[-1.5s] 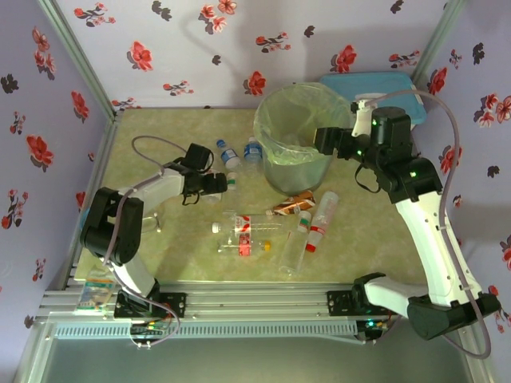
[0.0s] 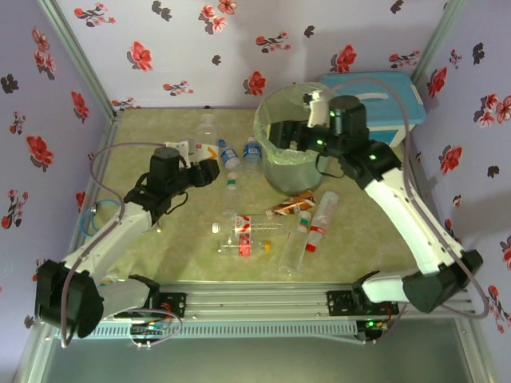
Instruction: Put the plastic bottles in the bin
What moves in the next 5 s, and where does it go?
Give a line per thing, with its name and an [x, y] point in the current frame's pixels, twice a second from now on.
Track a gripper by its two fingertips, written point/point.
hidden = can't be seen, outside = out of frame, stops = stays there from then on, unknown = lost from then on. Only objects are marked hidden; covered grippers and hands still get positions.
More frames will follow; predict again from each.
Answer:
bottle with white and orange label: [207, 147] [220, 145] [234, 143] [240, 134] [252, 118] [299, 106] [305, 132] [303, 143] stops
left gripper: [218, 170]/[203, 159] [229, 170]/[214, 158] [241, 169]/[225, 158] [245, 169]/[226, 158] [242, 175]/[221, 164] [229, 197]/[214, 191] [230, 201]/[217, 196] [231, 202]/[217, 197] [232, 203]/[218, 198] [233, 203]/[219, 198] [238, 201]/[223, 196]
right gripper: [272, 141]/[269, 128] [257, 138]/[253, 126] [241, 135]/[237, 123] [236, 125]/[231, 113] [249, 108]/[244, 96] [293, 94]/[293, 82] [295, 122]/[296, 111] [292, 134]/[293, 123] [295, 131]/[296, 118] [293, 137]/[294, 124] [297, 137]/[297, 122]

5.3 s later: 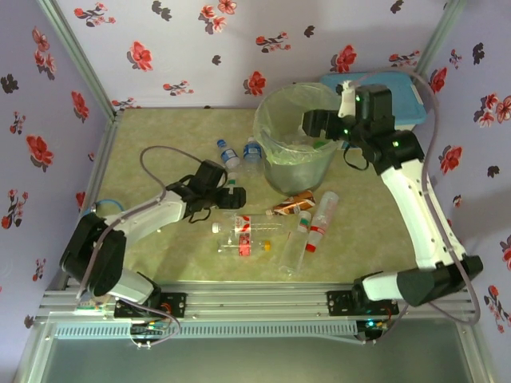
clear bottle with green and white label: [231, 195] [231, 195] [229, 195] [222, 172] [232, 164] [241, 165] [258, 140] [275, 114] [309, 100] [302, 122] [296, 138]
left gripper: [245, 199]/[228, 193] [248, 206]/[224, 199] [241, 205]/[224, 199] [232, 187]/[216, 179] [236, 186]/[221, 175] [241, 184]/[226, 173] [238, 185]/[221, 174] [235, 185]/[217, 174] [234, 190]/[215, 182] [232, 195]/[214, 187] [233, 196]/[214, 189]
right gripper: [306, 132]/[305, 116] [311, 149]/[309, 134] [311, 152]/[308, 136] [293, 158]/[289, 142] [250, 156]/[244, 144] [237, 149]/[232, 138] [258, 123]/[253, 111] [279, 96]/[274, 84] [312, 83]/[313, 69] [301, 105]/[303, 93] [287, 131]/[289, 119]

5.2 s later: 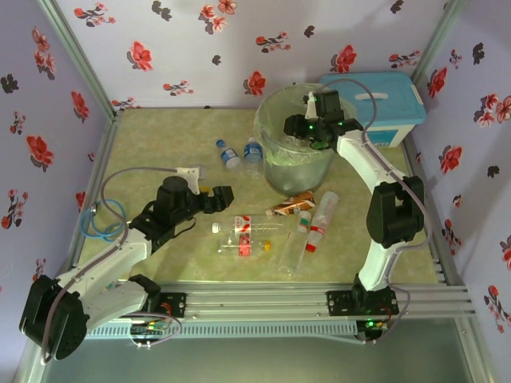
small bottle with blue cap: [228, 156] [228, 156] [228, 156] [228, 156] [228, 156] [229, 154] [228, 148] [223, 133] [218, 150] [220, 153] [222, 151]
left gripper: [233, 196]/[215, 189] [234, 189]/[216, 184] [236, 167]/[220, 158] [237, 162]/[224, 149] [233, 169]/[231, 150] [229, 170]/[235, 151] [229, 161]/[232, 149] [232, 146]/[218, 140] [224, 168]/[211, 161] stops
right gripper: [286, 132]/[287, 120] [284, 125]/[285, 109] [302, 130]/[301, 114] [313, 141]/[311, 125] [318, 148]/[316, 133] [321, 150]/[319, 134] [322, 149]/[320, 133] [308, 142]/[305, 127] [253, 140]/[249, 125] [221, 144]/[216, 128] [221, 143]/[216, 129]

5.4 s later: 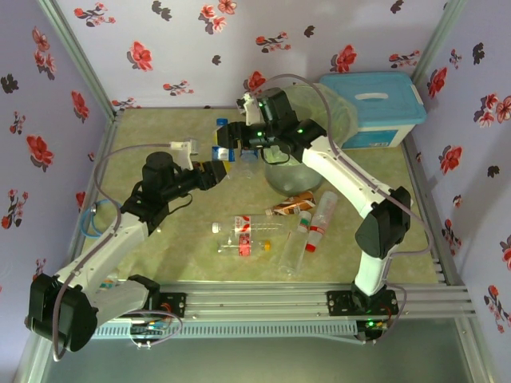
small bottle with blue cap: [223, 149] [223, 148] [231, 137] [279, 104] [315, 96] [316, 120] [318, 144] stops
left gripper: [228, 168]/[215, 161] [229, 168]/[215, 160] [230, 169]/[211, 163] [230, 174]/[208, 169] [228, 179]/[207, 174] [227, 181]/[208, 176] [227, 183]/[209, 178] [234, 175]/[218, 169] [243, 165]/[227, 159] [251, 158]/[236, 152] [259, 164]/[242, 158]
right gripper: [221, 143]/[216, 130] [218, 142]/[214, 130] [223, 133]/[220, 121] [270, 100]/[268, 89] [304, 90]/[306, 77] [303, 108]/[304, 95] [302, 127]/[302, 114] [306, 132]/[306, 118] [311, 137]/[310, 122] [316, 144]/[315, 128] [326, 166]/[325, 151]

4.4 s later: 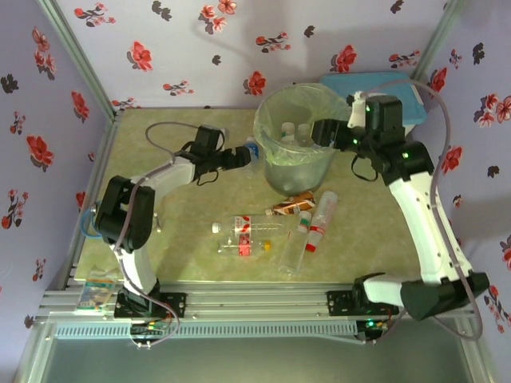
blue-label bottle with white cap: [249, 157] [249, 157] [248, 157] [239, 153] [237, 149] [237, 146] [237, 143] [262, 115] [291, 104] [302, 116] [307, 128]
left gripper: [250, 157]/[235, 151] [259, 164]/[242, 158] [255, 166]/[241, 159] [246, 167]/[231, 160] [244, 167]/[228, 160] [243, 168]/[227, 160] [242, 168]/[225, 159] [236, 176]/[217, 165] [223, 201]/[206, 194] [220, 216]/[204, 210] [222, 216]/[207, 211]
right gripper: [315, 140]/[313, 124] [326, 166]/[325, 150] [329, 169]/[328, 154] [328, 155]/[328, 138] [296, 145]/[294, 130] [256, 138]/[252, 125] [233, 134]/[228, 122] [259, 105]/[255, 94] [288, 92]/[286, 80] [298, 101]/[298, 88] [303, 109]/[304, 94]

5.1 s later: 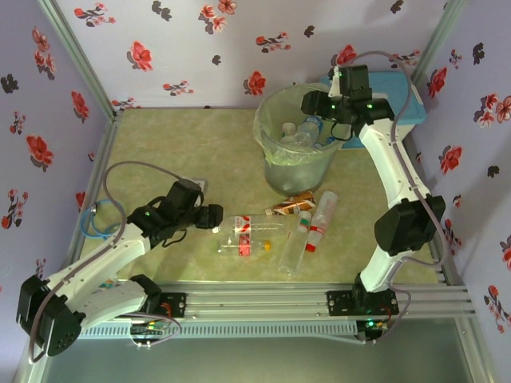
red-label bottle with yellow cap: [244, 247] [244, 247] [244, 247] [244, 247] [245, 247] [246, 247] [247, 237] [242, 196] [233, 160] [234, 150] [242, 137]
left gripper: [223, 216]/[208, 211] [226, 215]/[211, 209] [232, 214]/[217, 207] [236, 232]/[225, 218] [240, 251]/[233, 230] [242, 265]/[237, 241] [241, 257]/[231, 240] [242, 219]/[228, 205] [242, 183]/[224, 172] [247, 173]/[225, 163] [248, 170]/[225, 161]
right gripper: [303, 110]/[305, 96] [297, 118]/[298, 105] [296, 116]/[296, 101] [306, 122]/[306, 107] [315, 128]/[315, 113] [323, 133]/[323, 117] [323, 135]/[323, 120] [306, 137]/[303, 122] [263, 145]/[257, 131] [238, 144]/[230, 133] [239, 131]/[232, 120]

